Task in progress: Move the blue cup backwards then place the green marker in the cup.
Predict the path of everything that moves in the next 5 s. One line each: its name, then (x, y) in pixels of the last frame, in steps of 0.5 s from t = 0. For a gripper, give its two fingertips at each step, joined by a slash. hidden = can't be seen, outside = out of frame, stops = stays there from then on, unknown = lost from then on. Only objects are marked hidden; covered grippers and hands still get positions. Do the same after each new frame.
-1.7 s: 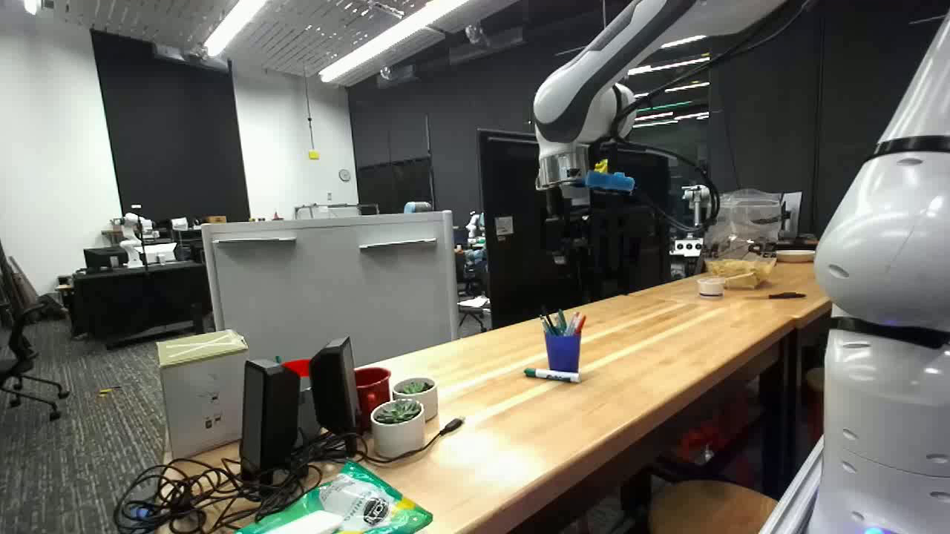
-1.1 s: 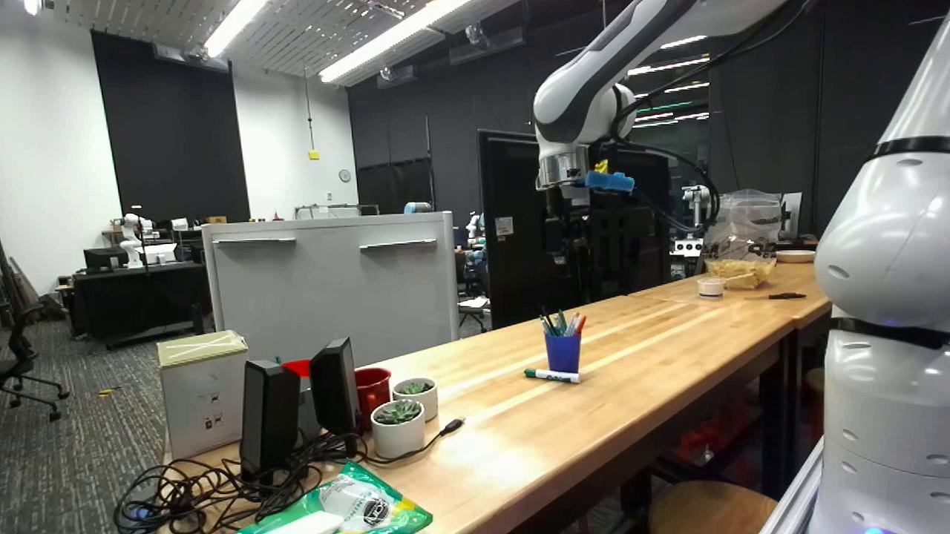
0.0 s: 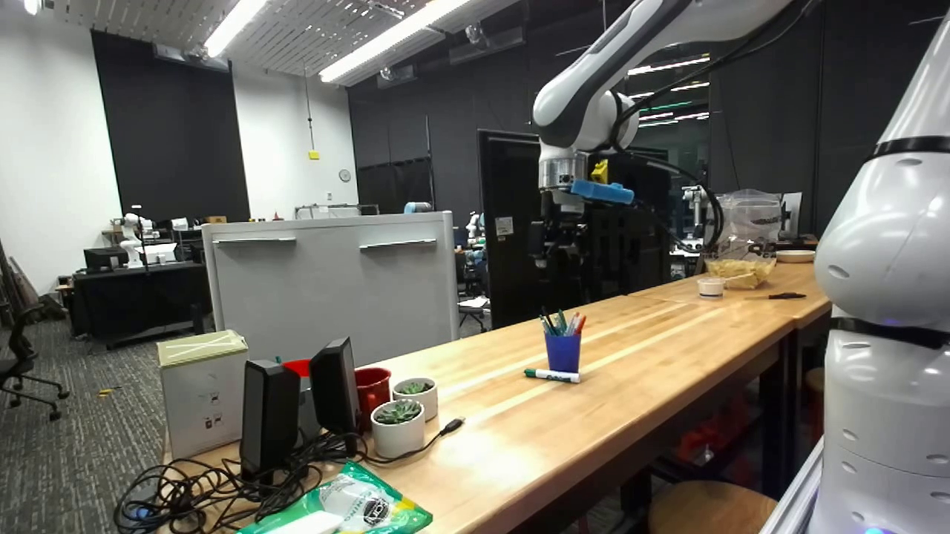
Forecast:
gripper: (573, 280)/(546, 283) (562, 298)/(523, 300) (574, 314)/(530, 316) (591, 330)/(546, 331) (584, 339)/(541, 341) (577, 345)/(534, 347) (574, 352)/(532, 352) (569, 352)/(529, 353) (570, 350)/(531, 351) (568, 346)/(530, 346) (567, 337)/(531, 337)

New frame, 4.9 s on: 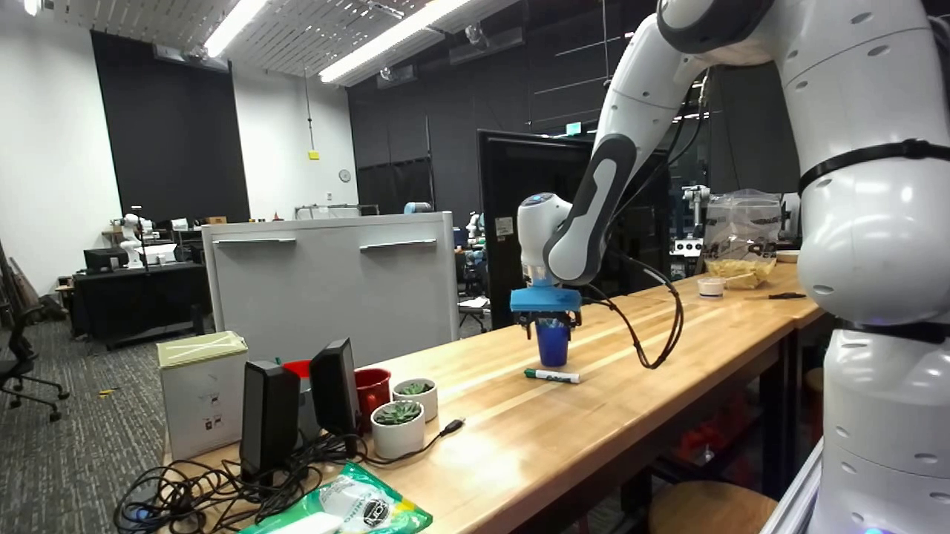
gripper: (568, 338)/(531, 338) (569, 334)/(534, 334) (565, 335)/(529, 335) (562, 324)/(525, 326) (583, 335)/(543, 342) (604, 336)/(571, 351) (607, 330)/(578, 347) (597, 335)/(579, 354) (579, 341)/(570, 359) (561, 349)/(553, 365) (557, 358)/(548, 372)

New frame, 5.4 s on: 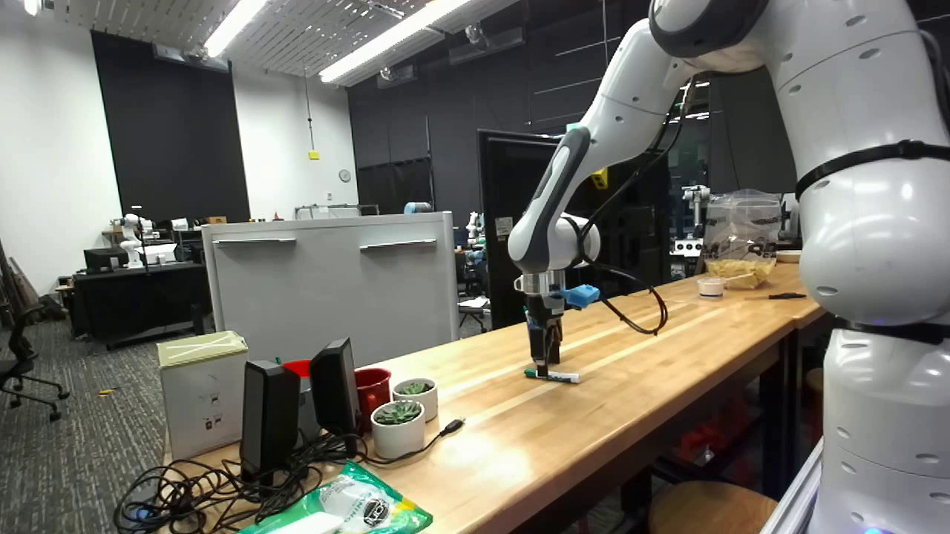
green marker: (552, 375) (552, 375) (552, 375) (553, 374) (549, 372) (534, 353) (509, 314) (496, 292) (496, 286) stops
gripper: (555, 364)/(544, 377) (557, 369)/(546, 382) (556, 373)/(546, 383) (551, 375)/(548, 379) (547, 376)/(545, 379) (531, 357)/(530, 360) (503, 315)/(502, 319) (490, 292)/(487, 295) (491, 284)/(488, 287) stops

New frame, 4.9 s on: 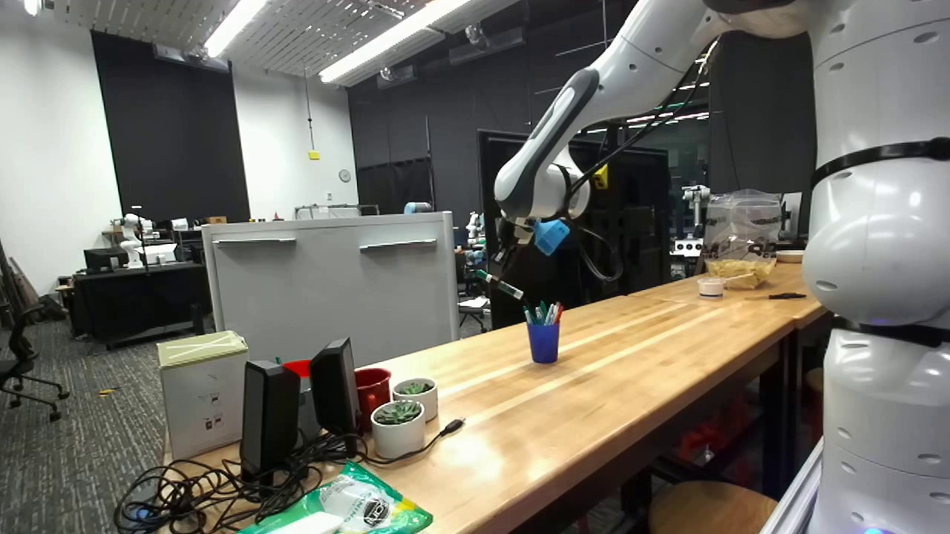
green marker: (500, 285) (501, 286) (502, 286) (502, 286) (503, 285) (505, 270) (523, 267) (530, 272) (533, 278) (533, 283) (534, 287)
gripper: (496, 284)/(493, 287) (497, 285)/(494, 288) (497, 286)/(494, 288) (497, 286)/(494, 288) (500, 285)/(496, 287) (501, 269)/(498, 271) (520, 266)/(517, 267) (524, 268)/(521, 268) (528, 276)/(524, 276) (531, 285)/(527, 284) (530, 289)/(526, 288)

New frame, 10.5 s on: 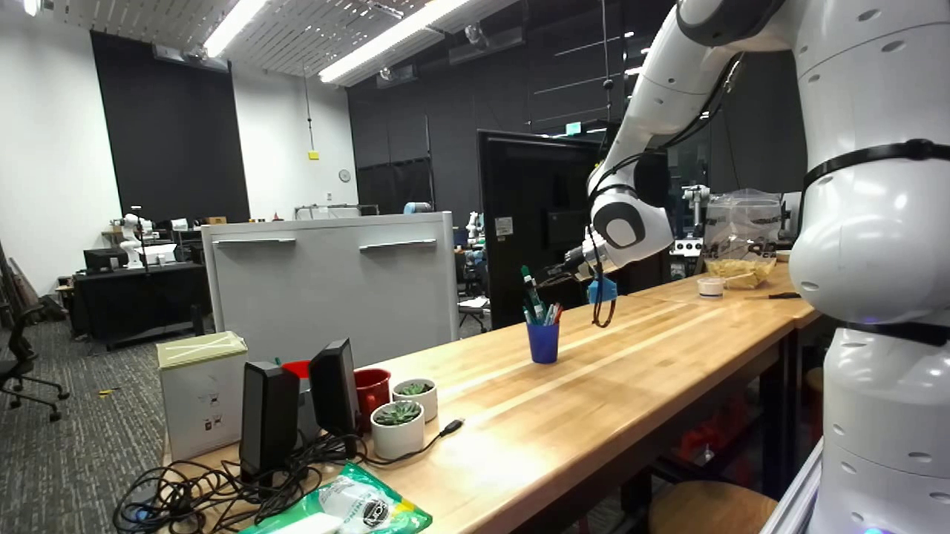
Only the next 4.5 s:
green marker: (533, 289) (536, 305) (539, 320) stops
gripper: (528, 287)/(524, 287) (528, 287)/(525, 287) (529, 288)/(524, 288) (536, 288)/(522, 290) (545, 290)/(528, 292) (557, 286)/(538, 293) (575, 278)/(554, 290) (598, 248)/(574, 263) (635, 300)/(609, 316) (629, 307)/(602, 324)

